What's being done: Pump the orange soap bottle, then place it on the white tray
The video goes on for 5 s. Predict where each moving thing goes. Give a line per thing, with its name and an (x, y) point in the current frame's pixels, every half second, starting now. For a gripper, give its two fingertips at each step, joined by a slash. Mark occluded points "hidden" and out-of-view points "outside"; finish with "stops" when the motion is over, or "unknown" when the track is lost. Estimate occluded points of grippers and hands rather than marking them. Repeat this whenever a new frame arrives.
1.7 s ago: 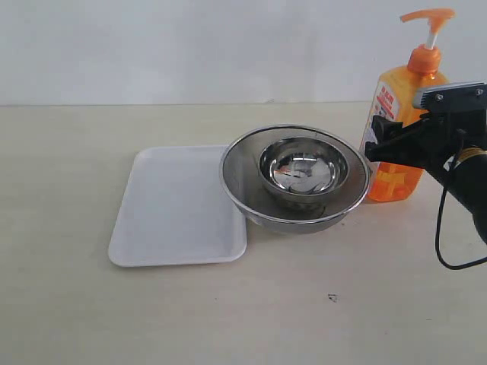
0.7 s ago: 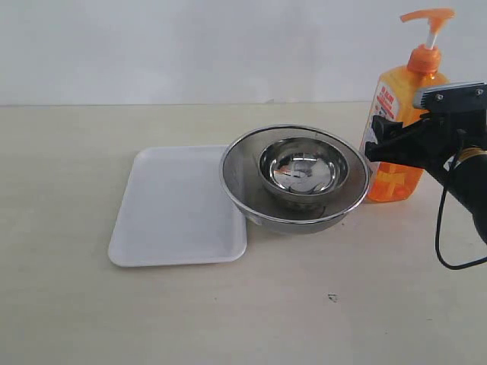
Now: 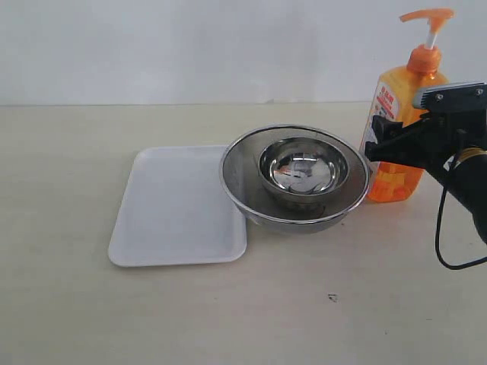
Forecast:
orange soap pump bottle: (403, 123) (403, 123) (403, 123) (403, 123) (403, 121) (412, 105) (426, 79) (440, 53) (441, 55) (431, 54) (380, 48)
robot's right gripper: (375, 121)/(419, 115) (375, 121)/(419, 115) (375, 121)/(419, 115) (375, 121)/(419, 115) (375, 120)/(419, 114) (389, 106)/(435, 101) (407, 65)/(457, 60) (414, 39)/(467, 34) (415, 41)/(468, 36) (408, 41)/(460, 36) (375, 22)/(424, 14)

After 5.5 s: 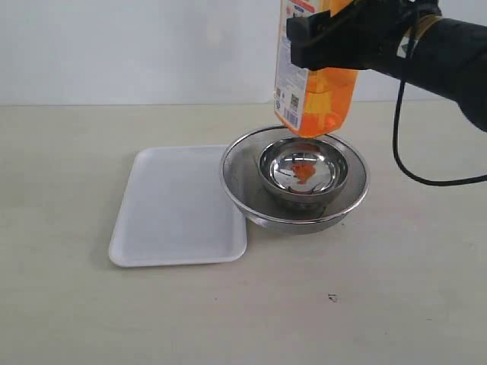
orange soap pump bottle: (320, 41) (238, 52) (157, 74) (113, 94) (131, 106) (143, 114) (151, 117) (162, 118) (164, 118) (165, 118) (167, 123)
robot's right gripper: (290, 21)/(337, 8) (205, 34)/(252, 17) (116, 63)/(164, 42) (64, 85)/(115, 61) (102, 92)/(149, 70) (112, 115)/(155, 94) (122, 115)/(165, 96) (135, 115)/(178, 99) (137, 115)/(181, 99) stops

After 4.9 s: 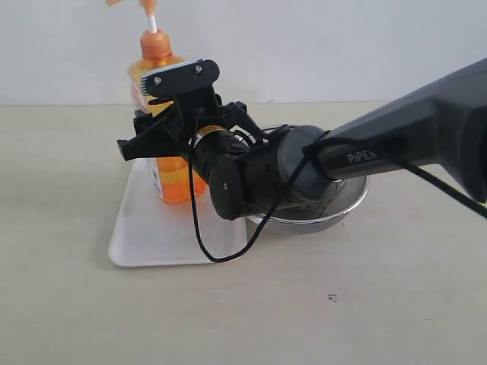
orange soap pump bottle: (167, 118) (170, 134) stops
robot's right gripper: (139, 113)/(183, 99) (123, 94)/(193, 76) (123, 94)/(193, 76) (113, 72)/(188, 55) (101, 86)/(175, 55) (102, 82)/(178, 45) (163, 70)/(247, 33) (166, 55)/(255, 28) (209, 41)/(217, 40) stops

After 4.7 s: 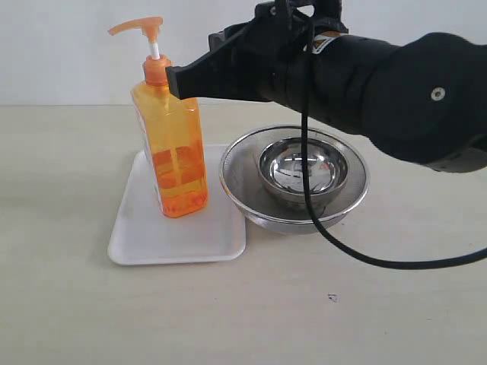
robot's left gripper: outside outside outside outside outside outside outside outside (52, 97)/(56, 98) (79, 108)/(82, 108) (108, 118)/(111, 118)
robot's right gripper: (212, 41)/(213, 41) (212, 41)/(213, 41) (212, 41)/(213, 41) (212, 41)/(213, 41) (212, 41)/(213, 41) (214, 35)/(215, 35) (216, 28)/(218, 28) (217, 27)/(218, 27) (269, 15)/(270, 14) (235, 65)/(235, 64) (223, 88)/(223, 87)

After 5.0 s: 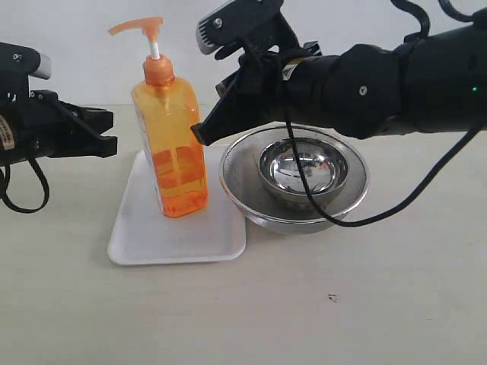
robot's left gripper: (108, 118)/(111, 118) (119, 118)/(122, 119) (120, 115)/(123, 116) (126, 106)/(129, 107) (128, 98)/(131, 99) (135, 118)/(137, 119) (137, 111)/(139, 112) (136, 114)/(138, 115) (134, 117)/(136, 118) (121, 121)/(124, 122) (92, 58)/(95, 59)
robot's right gripper: (223, 88)/(223, 87) (215, 90)/(215, 89) (208, 98)/(209, 97) (208, 110)/(209, 110) (207, 115)/(208, 114) (192, 118)/(193, 117) (192, 118)/(193, 117) (192, 118)/(193, 117) (192, 118)/(193, 117) (202, 113)/(203, 113) (206, 112)/(207, 111)

